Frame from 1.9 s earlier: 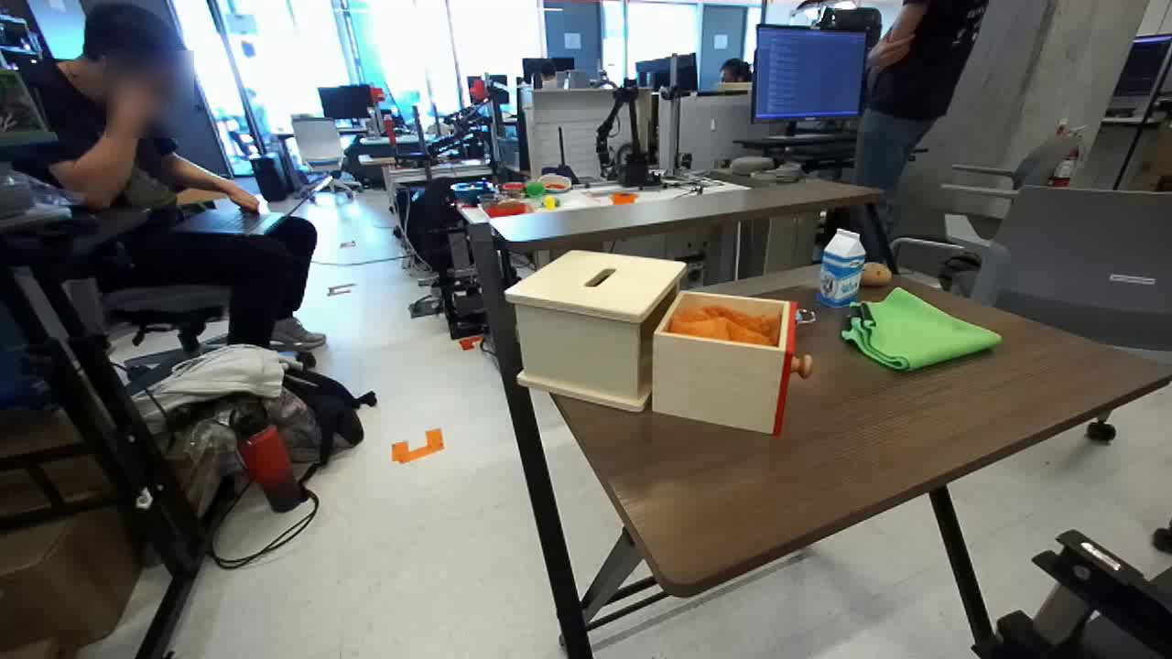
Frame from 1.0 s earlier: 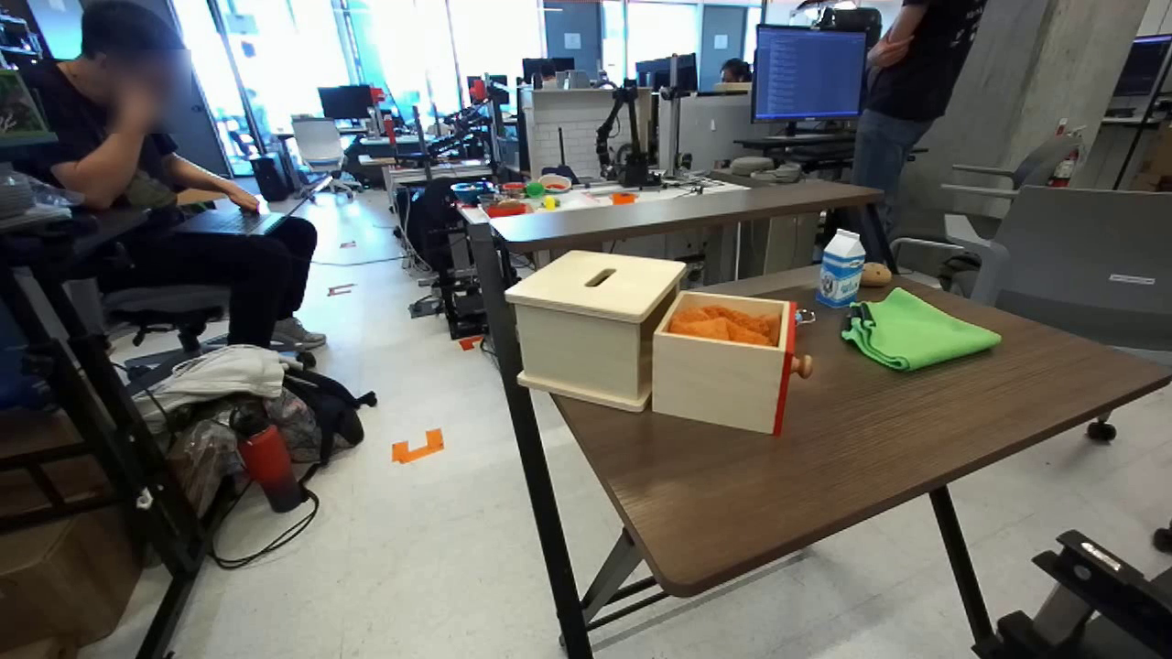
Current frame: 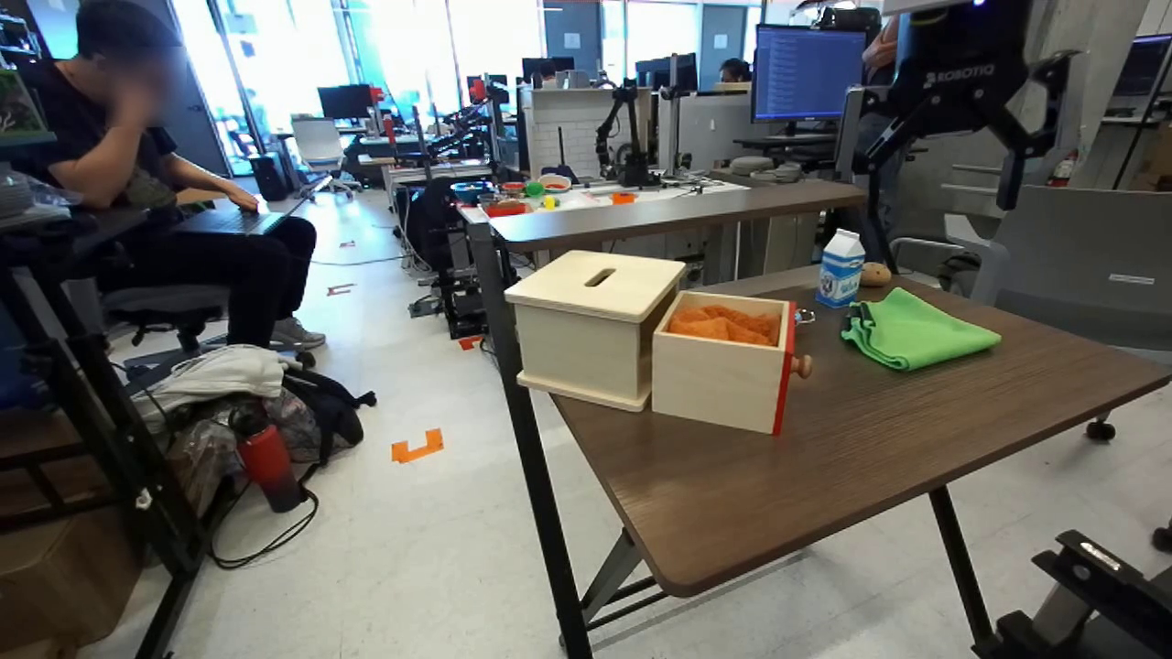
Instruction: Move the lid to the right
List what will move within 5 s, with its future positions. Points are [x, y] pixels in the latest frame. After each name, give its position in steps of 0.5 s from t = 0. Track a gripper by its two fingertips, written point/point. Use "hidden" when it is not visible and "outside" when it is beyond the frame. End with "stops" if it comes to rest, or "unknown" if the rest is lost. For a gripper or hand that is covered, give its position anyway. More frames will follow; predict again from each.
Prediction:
gripper: [1000, 206]/[877, 215] [994, 214]/[873, 223] [926, 248]/[825, 248] [863, 275]/[780, 271] [807, 294]/[736, 286] [788, 299]/[721, 289] [776, 299]/[707, 292] [803, 290]/[730, 293] [803, 303]/[732, 308] [785, 307]/[733, 310] [777, 302]/[733, 305]

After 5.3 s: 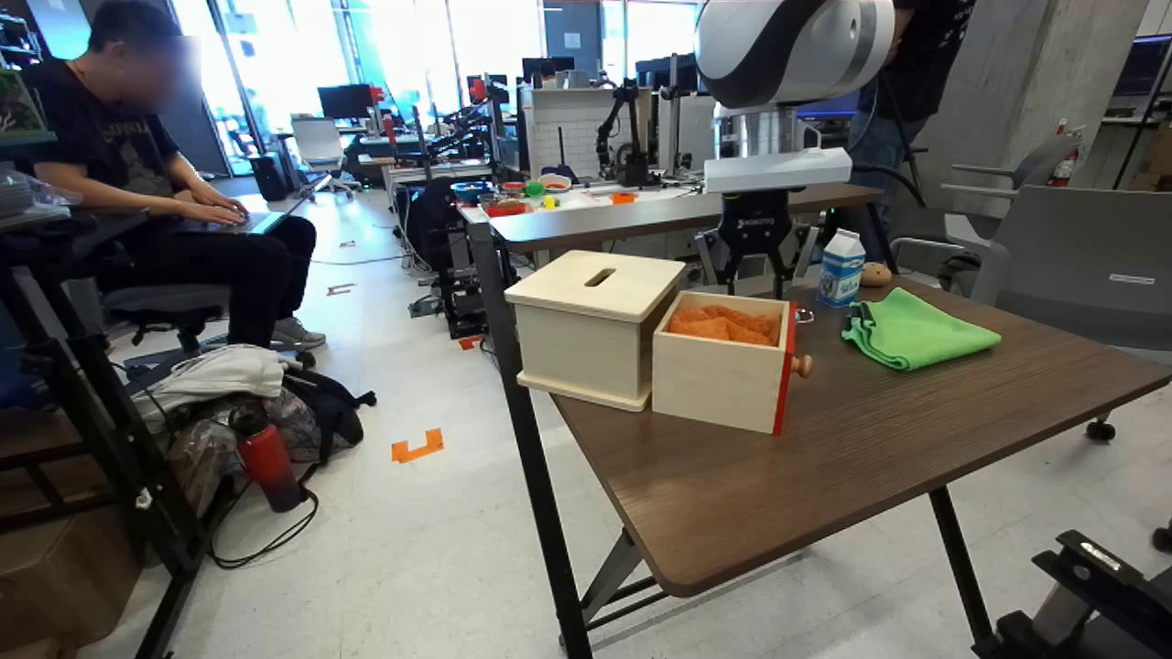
round silver metal lid: hidden hidden hidden [747, 287] [801, 291] [858, 294] [927, 340] [955, 373] [954, 391] [949, 406] [943, 408]
gripper: [777, 308]/[734, 311] [761, 309]/[747, 310] [756, 305]/[742, 306] [756, 283]/[741, 283] [782, 270]/[766, 270] [862, 281]/[844, 282] [950, 335]/[928, 337] [981, 368]/[956, 368] [965, 379]/[941, 377] [961, 403]/[938, 399] [972, 402]/[922, 393]

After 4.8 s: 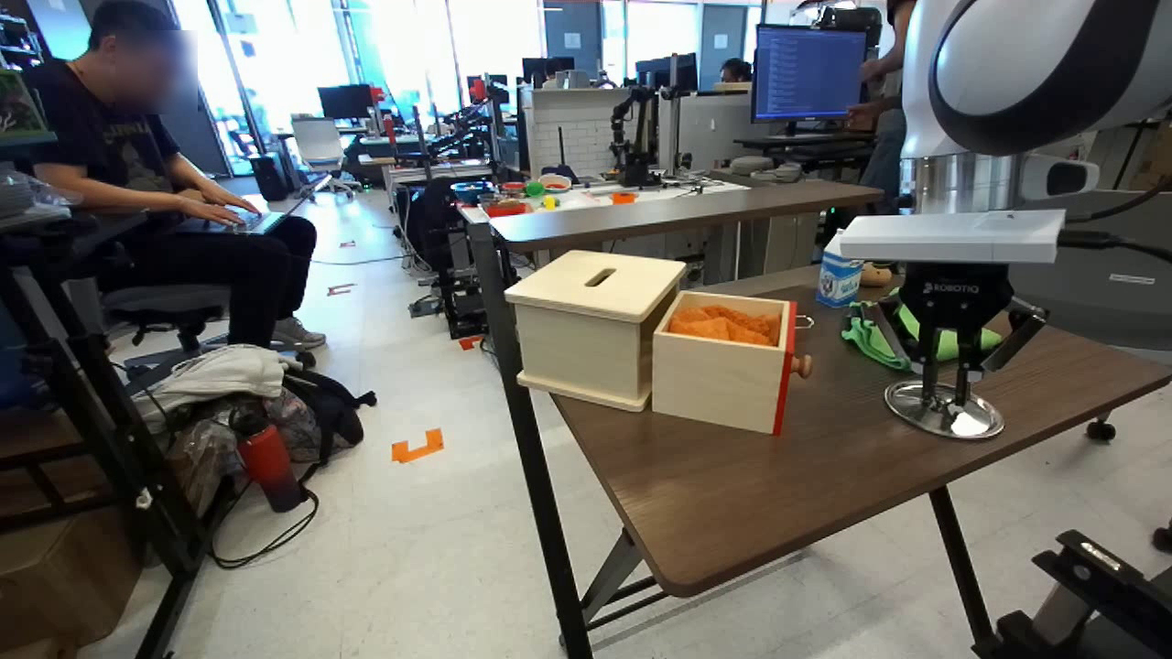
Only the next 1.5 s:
gripper: [961, 401]/[933, 396] [988, 396]/[903, 381] [1007, 311]/[895, 314] [979, 197]/[879, 215]

